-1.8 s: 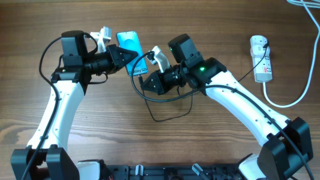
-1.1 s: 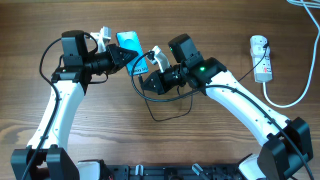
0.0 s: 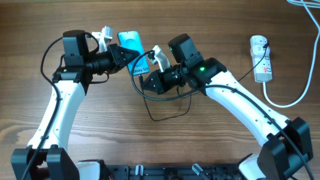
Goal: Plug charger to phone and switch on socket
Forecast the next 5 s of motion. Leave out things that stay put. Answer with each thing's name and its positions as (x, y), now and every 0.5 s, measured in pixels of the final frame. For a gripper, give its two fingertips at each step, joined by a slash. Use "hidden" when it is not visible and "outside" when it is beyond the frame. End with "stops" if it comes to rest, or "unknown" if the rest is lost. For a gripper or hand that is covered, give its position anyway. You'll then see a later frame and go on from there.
blue-screen smartphone: (133, 53) (134, 53) (134, 54) (134, 55) (134, 54) (134, 52) (138, 56) (142, 57) stops
robot's left gripper: (137, 54)/(138, 54) (138, 54)/(138, 54) (138, 54)/(138, 54) (138, 56)/(138, 56) (140, 55)/(140, 55) (139, 53)/(139, 53) (140, 55)/(141, 55) (149, 61)/(149, 61) (146, 54)/(146, 54) stops
robot's right gripper: (142, 86)/(142, 86) (142, 86)/(142, 86) (142, 86)/(142, 86) (142, 86)/(142, 86) (143, 85)/(143, 85) (142, 82)/(142, 82) (137, 81)/(145, 78) (141, 77)/(157, 74) (144, 87)/(156, 84) (147, 87)/(151, 86) (146, 86)/(149, 85)

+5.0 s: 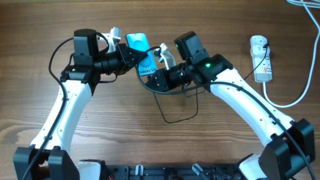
blue-screen smartphone: (142, 55) (143, 53) (145, 53) (147, 53) (147, 52) (146, 51) (147, 52) (147, 52) (145, 59) (141, 70) (138, 77)
robot's left gripper: (145, 55)/(145, 55) (145, 53)/(145, 53) (150, 53)/(150, 53) (151, 53)/(151, 53) (150, 52)/(150, 52) (150, 52)/(150, 51) (149, 52)/(149, 52) (151, 53)/(152, 53) (150, 60)/(150, 60) (141, 71)/(141, 71) (140, 81)/(140, 81)
robot's right gripper: (146, 86)/(149, 85) (146, 86)/(149, 85) (146, 86)/(149, 85) (147, 86)/(148, 85) (148, 87)/(149, 87) (147, 86)/(148, 85) (139, 83)/(150, 81) (143, 82)/(158, 79) (158, 68)/(172, 67) (169, 59)/(188, 58) (180, 55)/(202, 54)

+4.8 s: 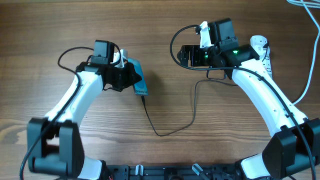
blue-screen smartphone: (138, 76) (138, 79) (138, 81) (139, 82) (140, 82) (140, 82) (142, 82) (146, 82) (154, 84) (162, 86) (163, 87)
black charger cable: (195, 102) (195, 103) (196, 103) (196, 103) (196, 103) (196, 103) (197, 103) (198, 104) (199, 104) stops
robot's left gripper: (140, 79)/(140, 79) (139, 84)/(139, 84) (139, 84)/(141, 83) (138, 84)/(142, 82) (138, 83)/(141, 82) (138, 84)/(143, 83) (138, 85)/(143, 83) (146, 84)/(148, 84) (153, 83)/(157, 82) (160, 87)/(164, 86) (160, 88)/(166, 88)

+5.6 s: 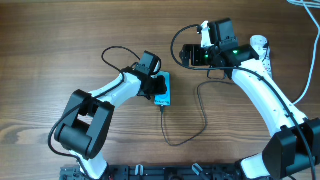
robot's left gripper: (158, 90)/(167, 89) (157, 90)/(169, 89) (157, 90)/(169, 89) (156, 90)/(171, 89) (145, 86)/(165, 82) (120, 81)/(138, 71) (110, 82)/(126, 70) stops
robot's right gripper: (180, 54)/(203, 54) (180, 55)/(203, 54) (180, 54)/(203, 54) (180, 55)/(203, 54) (180, 55)/(203, 54) (180, 54)/(203, 54) (180, 54)/(203, 54) (181, 55)/(203, 57) (201, 50)/(229, 54) (227, 45)/(257, 56) (258, 49)/(281, 67)

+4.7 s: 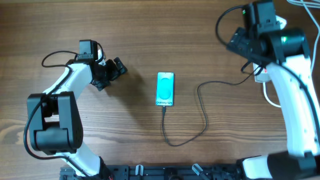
robot's right gripper: (240, 43)/(267, 58) (269, 53)/(288, 73) (289, 61)/(307, 82) (281, 64)/(296, 84) (271, 66)/(284, 85) (273, 61)/(289, 79) (282, 49)/(300, 66) (274, 58)/(293, 72) (269, 59)/(288, 72) (268, 58)/(286, 70) (266, 58)/(284, 71)

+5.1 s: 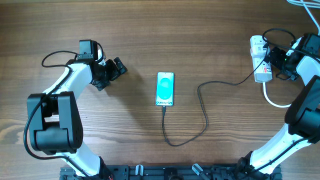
robot's right gripper: (266, 58)/(284, 71) (257, 61)/(274, 72) (256, 61)/(274, 72) (255, 59)/(274, 69) (255, 58)/(274, 67) (255, 58)/(274, 67) (255, 58)/(274, 67) (255, 58)/(274, 67) (272, 42)/(294, 52) (277, 37)/(299, 46) (289, 26)/(315, 36)

